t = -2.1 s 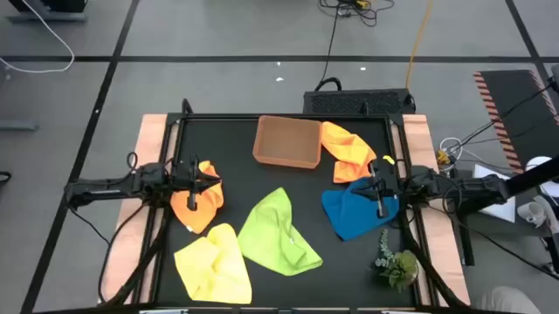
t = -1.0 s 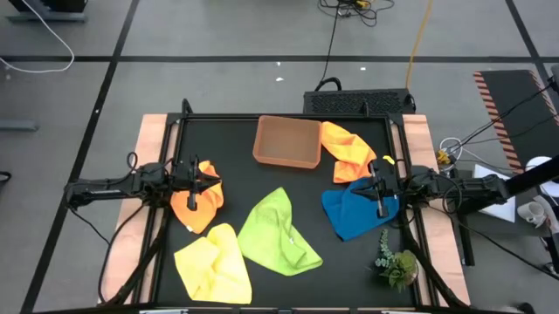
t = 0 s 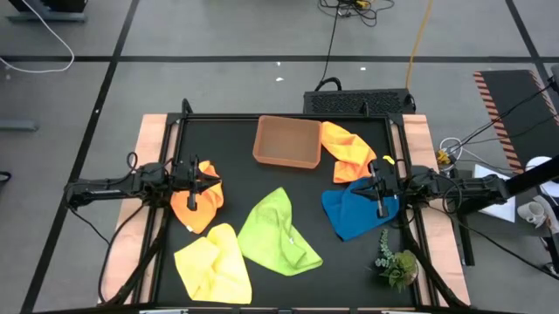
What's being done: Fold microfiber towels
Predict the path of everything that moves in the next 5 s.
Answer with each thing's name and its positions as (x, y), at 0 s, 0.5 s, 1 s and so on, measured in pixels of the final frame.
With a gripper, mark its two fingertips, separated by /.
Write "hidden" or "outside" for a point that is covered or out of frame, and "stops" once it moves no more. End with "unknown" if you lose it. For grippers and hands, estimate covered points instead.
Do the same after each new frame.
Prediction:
green microfiber towel: (275, 237) (275, 237) (275, 237) (275, 237) (275, 237) (275, 237) (275, 237) (275, 237) (275, 237) (280, 215) (279, 193)
robot's left gripper: (222, 180)/(221, 183) (222, 180)/(221, 183) (221, 175)/(221, 178) (218, 162)/(218, 163) (248, 172)/(248, 174) (270, 179)/(271, 189) (280, 184)/(281, 194) (280, 186)/(281, 195) (281, 193)/(281, 193) (285, 171)/(285, 172) (280, 162)/(280, 163)

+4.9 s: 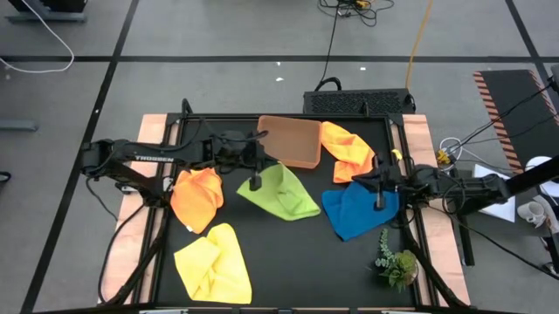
green microfiber towel: (279, 193) (279, 193) (279, 193) (279, 193) (279, 193) (278, 193) (278, 197) (278, 209) (279, 221) (279, 216) (278, 214)
robot's left gripper: (280, 162)/(280, 162) (279, 160)/(279, 161) (279, 161)/(279, 161) (278, 162)/(278, 162) (278, 163)/(278, 163) (276, 162)/(276, 163) (262, 172)/(262, 172) (248, 210)/(248, 210) (250, 193)/(250, 194) (247, 182)/(247, 182) (247, 181)/(247, 182)
robot's right gripper: (351, 181)/(351, 181) (334, 196)/(334, 195) (308, 205)/(308, 197) (299, 203)/(299, 197) (298, 200)/(298, 198) (297, 193)/(297, 193) (311, 192)/(311, 192) (330, 218)/(330, 218) (317, 194)/(317, 194) (322, 185)/(323, 183) (321, 191)/(323, 184)

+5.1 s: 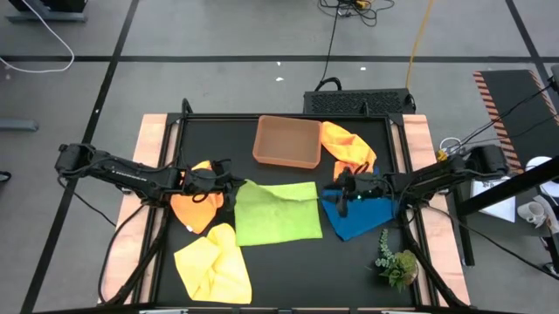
robot's left gripper: (247, 181)/(247, 182) (248, 183)/(248, 183) (248, 184)/(248, 184) (250, 183)/(250, 183) (248, 199)/(248, 199) (241, 224)/(241, 225) (245, 228)/(245, 234) (250, 220)/(250, 228) (264, 209)/(264, 218) (275, 195)/(276, 210) (295, 194)/(296, 208)
robot's right gripper: (320, 198)/(321, 189) (312, 201)/(312, 194) (312, 197)/(312, 195) (312, 190)/(312, 190) (317, 205)/(317, 205) (319, 223)/(319, 223) (319, 232)/(318, 228) (313, 214)/(313, 208) (313, 203)/(315, 197) (310, 201)/(311, 196) (309, 200)/(309, 199)

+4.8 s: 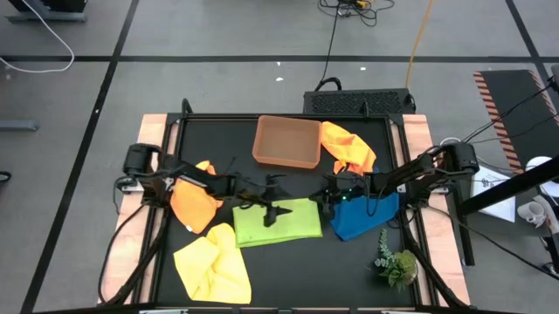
robot's left gripper: (292, 197)/(293, 211) (296, 192)/(297, 206) (297, 191)/(298, 206) (297, 193)/(297, 206) (298, 199)/(295, 212) (297, 202)/(294, 215) (301, 206)/(299, 213) (298, 209)/(297, 214) (299, 209)/(299, 210) (300, 205)/(300, 205) (300, 200)/(300, 200)
robot's right gripper: (308, 199)/(308, 198) (312, 203)/(314, 198) (311, 201)/(311, 201) (299, 205)/(299, 205) (297, 209)/(297, 209) (296, 209)/(296, 209) (298, 210)/(298, 210) (297, 210)/(297, 210) (297, 210)/(297, 209) (307, 209)/(307, 204) (311, 222)/(310, 212)

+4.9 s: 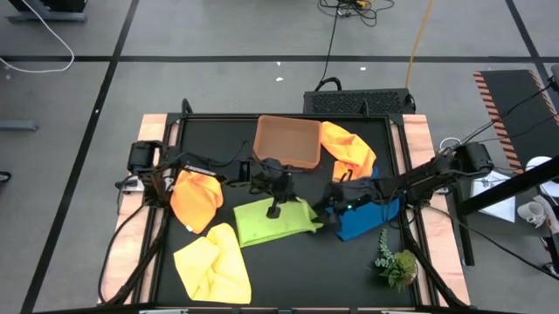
green microfiber towel: (274, 221) (273, 220) (274, 219) (279, 211) (291, 226) (284, 238) (278, 216) (275, 208) (274, 212) (273, 216) (273, 219)
robot's left gripper: (301, 201)/(301, 201) (299, 199)/(299, 199) (300, 197)/(300, 197) (292, 196)/(292, 196) (282, 220)/(282, 220) (280, 214)/(280, 214) (275, 182)/(275, 183) (270, 172)/(270, 172) (264, 199)/(264, 199) (259, 215)/(259, 215) (256, 226)/(255, 231)
robot's right gripper: (310, 220)/(310, 210) (313, 222)/(313, 212) (316, 218)/(316, 216) (319, 207)/(319, 207) (322, 222)/(322, 222) (314, 218)/(314, 218) (304, 189)/(304, 189) (298, 181)/(298, 181) (292, 209)/(292, 209) (288, 222)/(288, 222) (290, 238)/(290, 236)

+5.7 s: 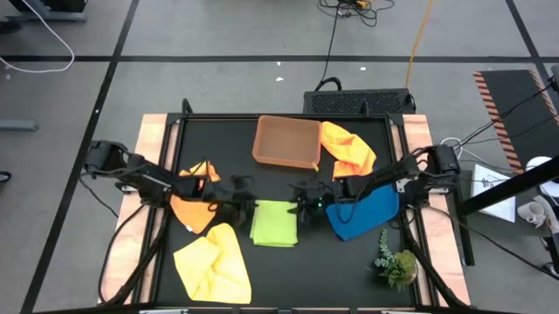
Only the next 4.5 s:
green microfiber towel: (274, 223) (275, 224) (275, 224) (276, 225) (284, 192) (285, 164) (286, 151) (285, 146) (283, 139) (282, 138)
robot's left gripper: (258, 200)/(259, 206) (255, 192)/(258, 204) (261, 200)/(263, 210) (259, 209)/(259, 209) (270, 181)/(270, 181) (273, 148)/(273, 148) (270, 131)/(270, 131) (272, 125)/(272, 126) (269, 118)/(270, 120) (269, 111)/(274, 120)
robot's right gripper: (287, 211)/(289, 203) (290, 213)/(292, 204) (290, 211)/(292, 206) (290, 207)/(290, 207) (294, 185)/(294, 185) (300, 159)/(300, 159) (305, 138)/(305, 138) (305, 136)/(305, 136) (307, 136)/(308, 135) (304, 132)/(308, 127)

